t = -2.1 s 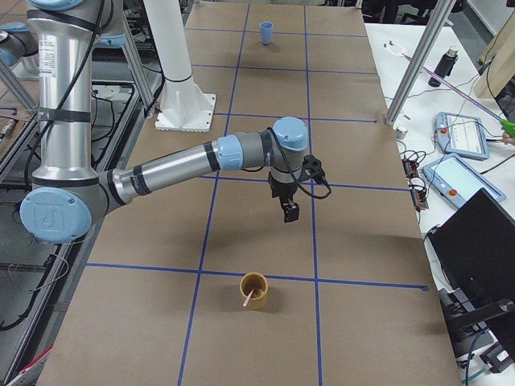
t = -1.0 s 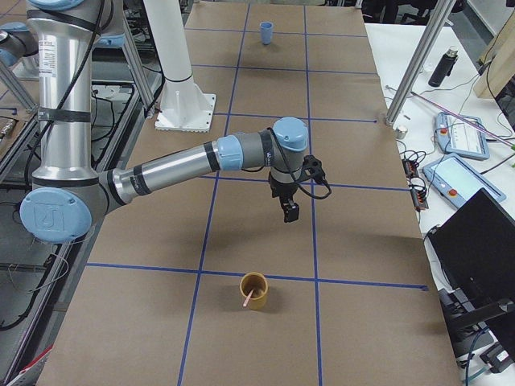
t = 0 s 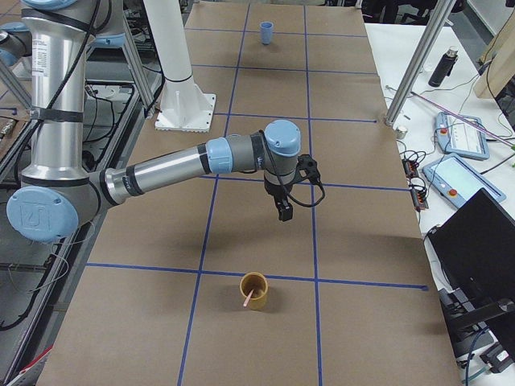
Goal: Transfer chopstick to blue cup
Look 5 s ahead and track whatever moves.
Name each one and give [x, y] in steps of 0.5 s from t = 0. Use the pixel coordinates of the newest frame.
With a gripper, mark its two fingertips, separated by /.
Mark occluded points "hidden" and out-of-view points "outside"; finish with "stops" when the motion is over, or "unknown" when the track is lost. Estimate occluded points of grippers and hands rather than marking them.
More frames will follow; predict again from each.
blue cup: [266, 33] [266, 33] [266, 33] [266, 33] [266, 33] [266, 33] [270, 34] [281, 37] [290, 50] [300, 76] [306, 95]
robot's left gripper: outside outside/[286, 3] [274, 5]/[273, 11] [268, 14]/[267, 20] [266, 18]/[265, 25] [265, 22]/[263, 29] [265, 26]/[264, 30] [270, 32]/[270, 32] [292, 40]/[292, 40] [297, 66]/[298, 67] [302, 91]/[302, 92]

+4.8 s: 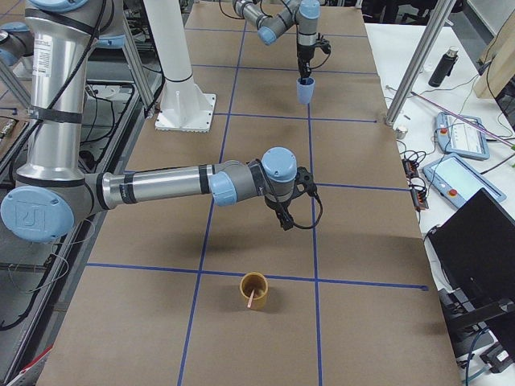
blue cup: [305, 90] [306, 101] [305, 105] stops
robot's left gripper: [301, 85]/[302, 86] [303, 95]/[303, 95] [303, 99]/[303, 100] [302, 99]/[302, 100] [301, 91]/[305, 99] [300, 79]/[304, 86] stops
robot's right gripper: [272, 202]/[284, 225] [273, 199]/[284, 222] [272, 199]/[283, 222] [272, 200]/[283, 223] [273, 201]/[284, 224] [274, 225]/[281, 251] [269, 258]/[271, 290] [253, 288]/[253, 318] [248, 296]/[247, 316] [252, 302]/[252, 302] [253, 297]/[253, 305]

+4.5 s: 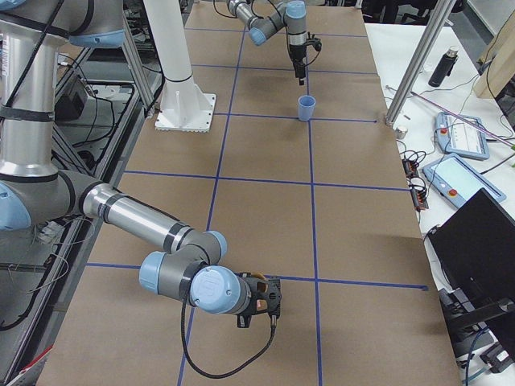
robot's right gripper: [252, 302]/[252, 302] [253, 298]/[253, 305] [251, 287]/[248, 322] [252, 286]/[249, 320] [257, 291]/[255, 313] [261, 294]/[260, 309] [262, 297]/[261, 306] [265, 289]/[265, 293] [270, 278]/[270, 281] [272, 269]/[272, 273] [274, 256]/[274, 259]

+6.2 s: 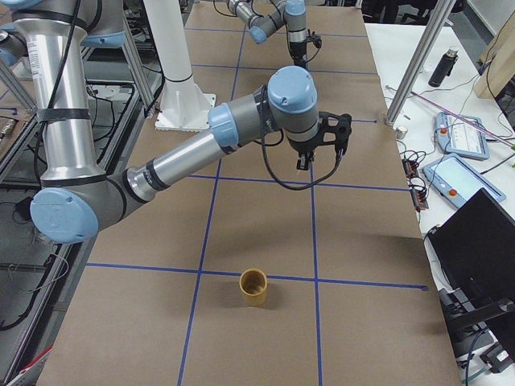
pink chopstick: hidden hidden [303, 95] [307, 91] [309, 93] [309, 98] [310, 103] stops
robot's left gripper: [297, 77]/[301, 83] [299, 54]/[302, 61] [295, 35]/[294, 42] [294, 33]/[293, 40] [294, 33]/[293, 40] [294, 33]/[293, 40] [294, 33]/[293, 40] [294, 32]/[293, 38] [294, 20]/[291, 27] [293, 16]/[291, 23] [292, 14]/[290, 21]
robot's right gripper: [311, 156]/[310, 159] [317, 102]/[316, 104] [309, 82]/[309, 84] [310, 81]/[309, 82] [310, 83]/[309, 84] [309, 88]/[308, 89] [312, 89]/[310, 94] [316, 84]/[307, 102] [305, 128]/[300, 149] [286, 167]/[287, 189] [282, 173]/[284, 195]

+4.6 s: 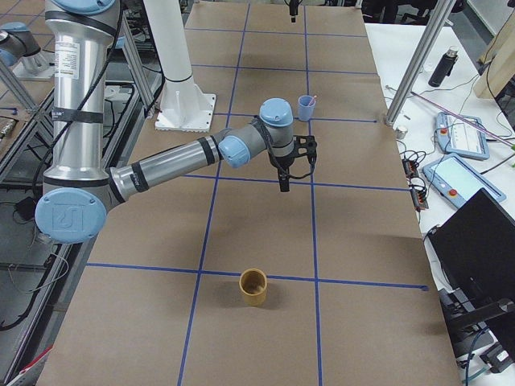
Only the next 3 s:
robot's left gripper: [293, 16]/[291, 23] [291, 13]/[288, 20] [282, 5]/[278, 12] stops
robot's right gripper: [284, 170]/[286, 191] [281, 175]/[283, 197] [280, 176]/[283, 198] [279, 180]/[281, 203] stops

